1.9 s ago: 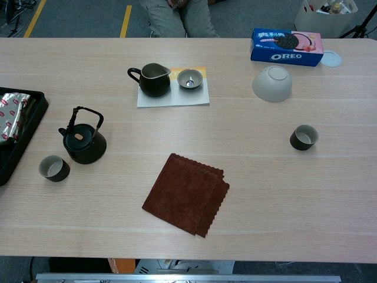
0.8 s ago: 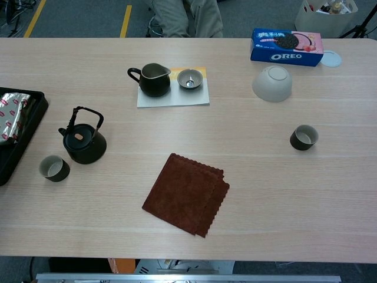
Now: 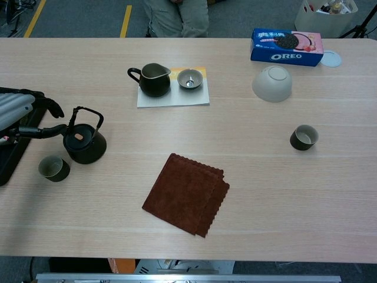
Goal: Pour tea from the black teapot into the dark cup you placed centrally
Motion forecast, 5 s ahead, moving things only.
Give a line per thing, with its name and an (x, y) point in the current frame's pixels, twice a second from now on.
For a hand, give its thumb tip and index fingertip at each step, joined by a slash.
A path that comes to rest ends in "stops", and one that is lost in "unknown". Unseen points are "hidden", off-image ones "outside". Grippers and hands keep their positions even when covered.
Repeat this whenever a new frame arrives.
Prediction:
black teapot: (84, 140) (84, 140) (84, 140) (91, 149) (96, 151) (96, 151) (96, 151) (96, 151) (92, 140) (91, 131) (91, 126)
left robot hand: (65, 127)/(62, 116) (72, 125)/(63, 115) (81, 123)/(75, 115) (102, 131)/(95, 123) (90, 158)/(106, 120) (90, 166)/(108, 116) (95, 166)/(114, 117) (93, 164)/(111, 116) (85, 154)/(104, 110) (77, 142)/(97, 98) (71, 129)/(91, 86)

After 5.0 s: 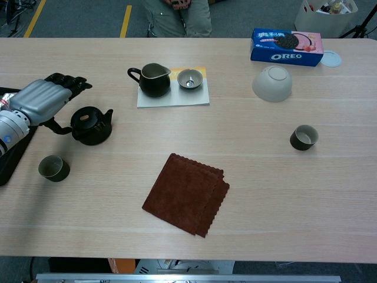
black teapot: (91, 126) (91, 126) (91, 126) (91, 126) (91, 126) (88, 127) (82, 128) stops
left robot hand: (71, 129)/(91, 86) (70, 131)/(91, 82) (87, 124)/(102, 85) (115, 141)/(117, 120) (115, 148)/(116, 127) (104, 159)/(101, 133) (91, 166)/(86, 136) (81, 153)/(79, 126) (76, 144)/(70, 122) (82, 146)/(76, 126) (85, 150)/(78, 134)

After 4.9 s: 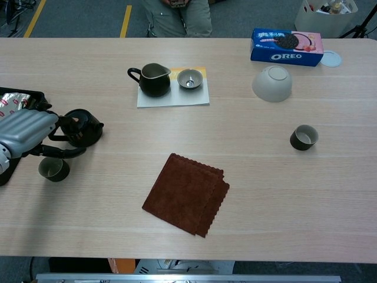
black teapot: (81, 129) (81, 129) (81, 129) (81, 131) (82, 133) (84, 134) (85, 134) (83, 136) (68, 123) (56, 108) (54, 96)
left robot hand: (85, 149)/(78, 133) (86, 155)/(78, 137) (87, 160)/(78, 142) (89, 162)/(78, 147) (94, 160)/(78, 152) (99, 154)/(80, 150) (99, 138)/(80, 137) (94, 117)/(76, 121) (82, 96)/(64, 102) (72, 87)/(54, 87) (61, 62)/(45, 70)

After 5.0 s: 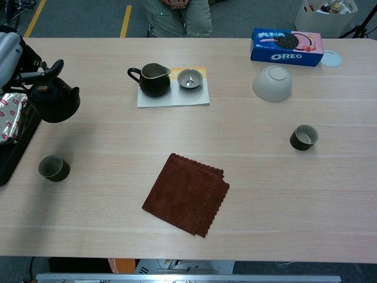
black teapot: (54, 96) (44, 94) (37, 93) (37, 96) (32, 99) (23, 98) (19, 100) (17, 101) (15, 99) (12, 98) (10, 99)
dark cup with grey interior: (304, 137) (304, 137) (304, 137) (304, 137) (304, 137) (304, 137) (304, 137) (301, 136) (247, 130) (198, 125) (172, 128)
left robot hand: (61, 62)/(45, 70) (57, 70)/(44, 72) (54, 78)/(43, 75) (55, 81)/(43, 78) (50, 85)/(38, 81) (41, 85)/(29, 81) (37, 87)/(24, 82) (35, 88)/(22, 83) (31, 85)/(18, 80) (28, 83)/(15, 78) (25, 84)/(11, 79)
right robot hand: outside outside outside outside (359, 146)/(333, 104) (334, 149)/(313, 116) (318, 149)/(301, 121) (309, 146)/(295, 124) (255, 140)/(240, 119) (206, 135)/(189, 114) (180, 138)/(164, 118)

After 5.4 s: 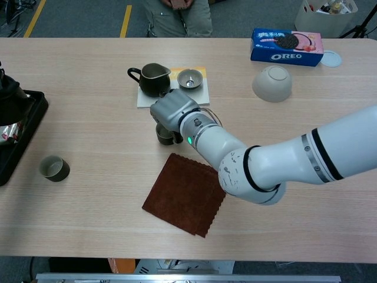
black teapot: (5, 99) (5, 101) (4, 103) (8, 101) (21, 100) (48, 101) (79, 105) (97, 105) (111, 106) (125, 108) (133, 107)
left robot hand: (18, 84)/(4, 78) (18, 86)/(4, 80) (19, 88)/(5, 83) (25, 87)/(11, 81) (39, 87)/(26, 81) (69, 90)/(57, 85) (102, 97)/(94, 91) (121, 98)/(114, 92) (134, 99)/(128, 93) (147, 99)/(141, 93) (156, 99)/(149, 93)
right robot hand: (174, 141)/(158, 122) (171, 146)/(156, 127) (176, 145)/(160, 126) (184, 126)/(160, 97) (226, 101)/(199, 63) (308, 81)/(283, 37) (351, 93)/(327, 46) (365, 101)/(342, 54) (373, 102)/(352, 54) (376, 102)/(360, 53) (376, 101)/(368, 52)

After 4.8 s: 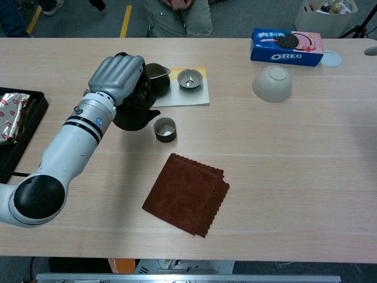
black teapot: (133, 107) (134, 107) (139, 108) (143, 109) (143, 108) (139, 106) (136, 105) (135, 105) (134, 106) (132, 106) (130, 104)
left robot hand: (155, 98)/(148, 93) (157, 101)/(151, 94) (163, 104)/(157, 96) (169, 105)/(162, 97) (169, 105)/(162, 97) (167, 106)/(160, 97) (164, 106)/(158, 96) (163, 106)/(157, 96) (161, 105)/(155, 96) (155, 100)/(148, 92) (148, 94)/(142, 88)

